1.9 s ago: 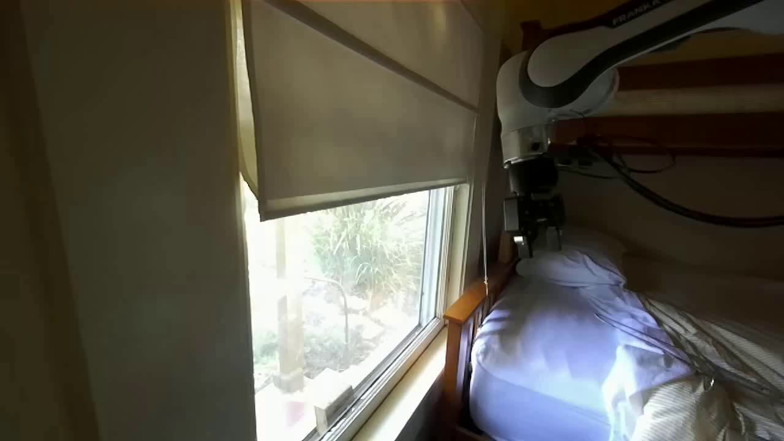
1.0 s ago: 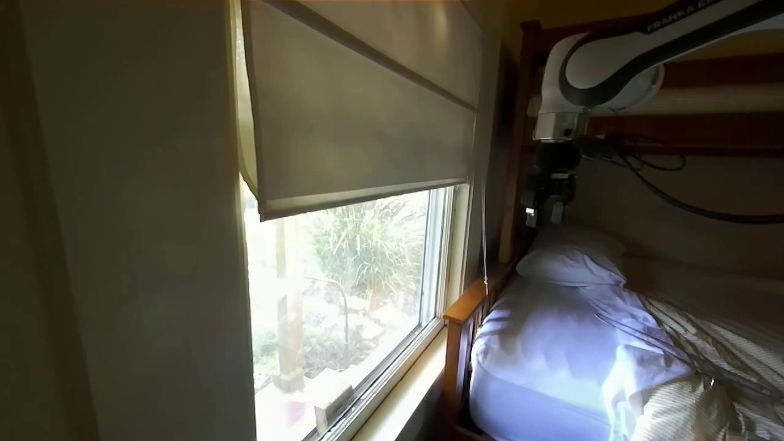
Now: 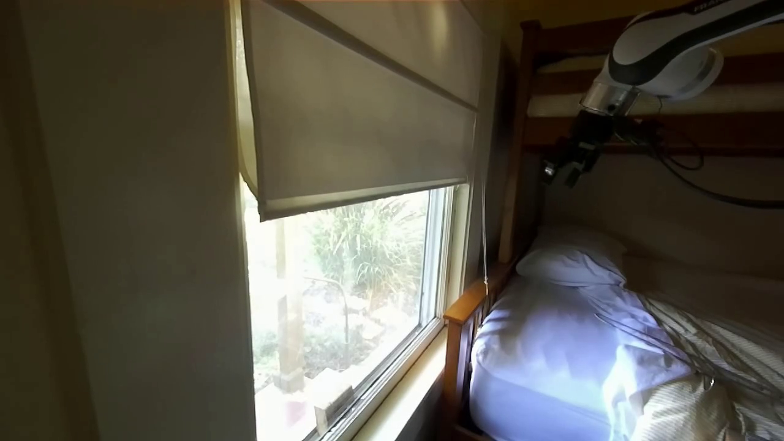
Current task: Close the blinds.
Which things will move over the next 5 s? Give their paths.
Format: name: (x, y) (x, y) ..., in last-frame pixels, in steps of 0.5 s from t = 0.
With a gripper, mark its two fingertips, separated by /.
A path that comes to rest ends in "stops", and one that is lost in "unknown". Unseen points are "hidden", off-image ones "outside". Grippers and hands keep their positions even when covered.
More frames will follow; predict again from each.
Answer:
gripper: (567, 186)/(546, 184) (580, 127)/(560, 125) (554, 72)/(533, 69) (548, 68)/(526, 65) (521, 77)/(501, 70) (509, 87)/(491, 82) (500, 79)/(493, 76) (496, 79)/(493, 78) (490, 74)/(479, 69) (498, 84)/(484, 75) (496, 90)/(482, 83)

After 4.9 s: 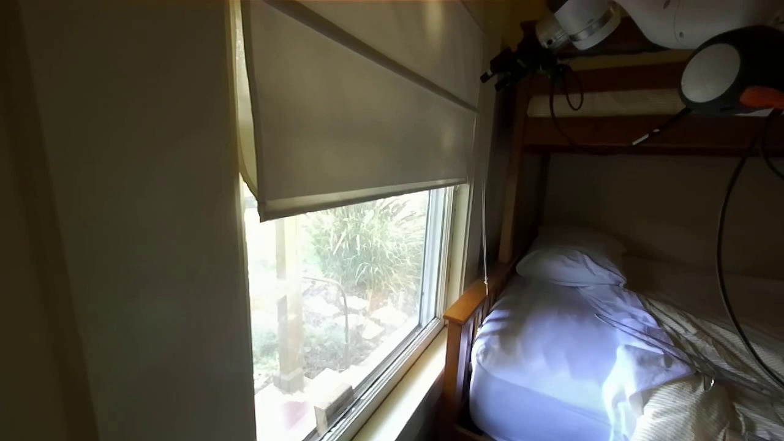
white pull cord: (484, 196) (484, 196) (484, 196) (484, 196) (484, 196) (483, 196) (483, 196) (478, 194) (471, 198) stops
gripper: (497, 89)/(483, 82) (494, 92)/(481, 86) (487, 95)/(474, 90) (479, 97)/(473, 95) (477, 97)/(477, 97) (479, 81)/(479, 80) (478, 62)/(478, 62) (466, 42)/(466, 41) (461, 27)/(461, 27) (465, 22)/(464, 22) (486, 34)/(486, 33)

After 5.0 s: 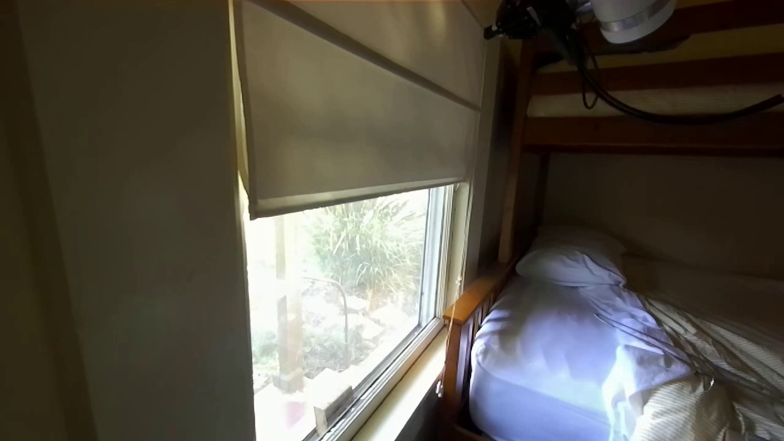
beige roman blind: (355, 103) (359, 104) (355, 130) stops
white pull cord: (469, 202) (501, 187) (492, 153) (480, 137) (477, 139) stops
gripper: (486, 34)/(486, 33) outside outside outside (506, 62)/(493, 54) (541, 112)/(519, 101) (546, 107)/(523, 96) (555, 98)/(539, 91) (554, 99)/(538, 93) (557, 87)/(540, 85) (532, 70)/(518, 70)

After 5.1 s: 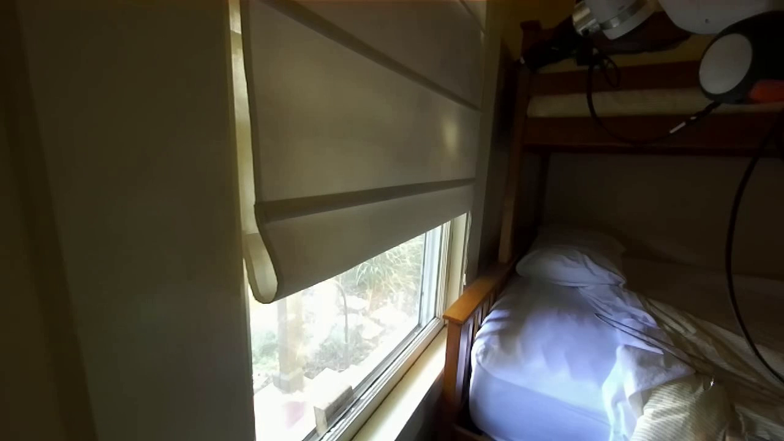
gripper: (529, 67)/(516, 67) (522, 54)/(506, 54) (515, 55)/(499, 54) (503, 60)/(489, 60) (495, 63)/(489, 63) (494, 63)/(494, 63) (515, 63)/(515, 63) (529, 53)/(525, 53) (511, 60)/(500, 61) (505, 64)/(491, 66) (496, 61)/(481, 62)

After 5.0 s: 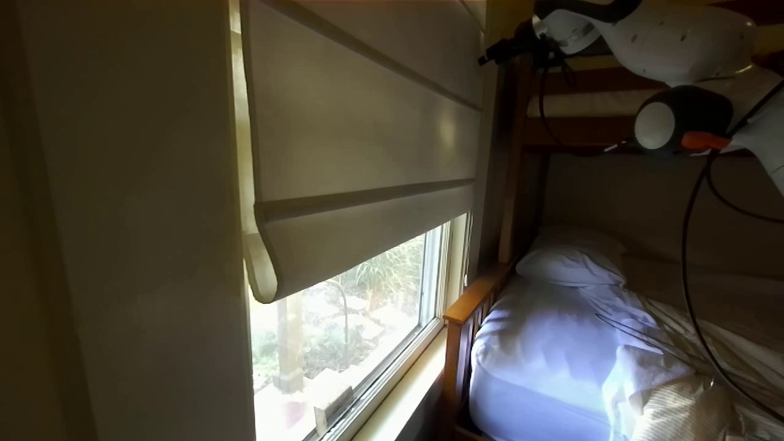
white pull cord: (478, 143) (477, 143) (471, 142) (476, 142) (511, 142) (519, 148) (471, 156) (476, 162) (489, 168) (484, 172) (472, 177)
gripper: (496, 61)/(481, 62) (494, 63)/(478, 64) (479, 64)/(468, 65) (483, 64)/(483, 64) (529, 55)/(529, 55) (524, 50)/(524, 50) (478, 45)/(478, 45) (496, 39)/(496, 39) (498, 53)/(498, 53) (499, 55)/(499, 55) (472, 48)/(472, 47)

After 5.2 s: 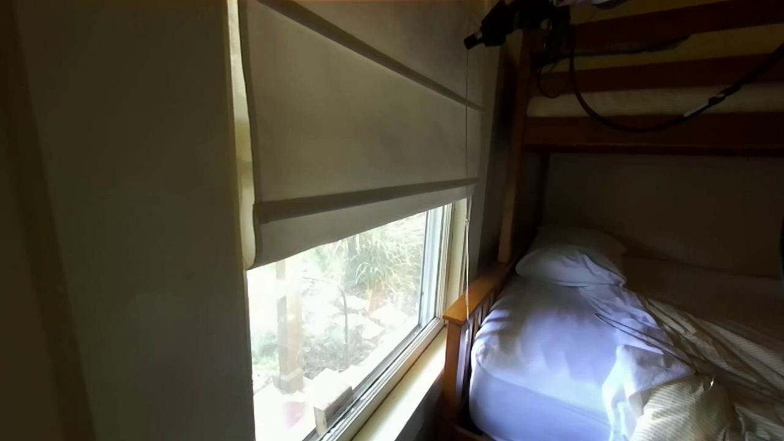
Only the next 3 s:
beige roman blind: (356, 119) (354, 127) (352, 135) (350, 152) (348, 184) (346, 206) (345, 207)
white pull cord: (467, 179) (468, 160) (469, 140) (474, 109) (481, 57) (480, 36) (478, 49)
gripper: (466, 47)/(466, 47) (464, 53)/(464, 53) (479, 39)/(478, 39) outside outside (484, 11)/(473, 9) (480, 48)/(478, 37)

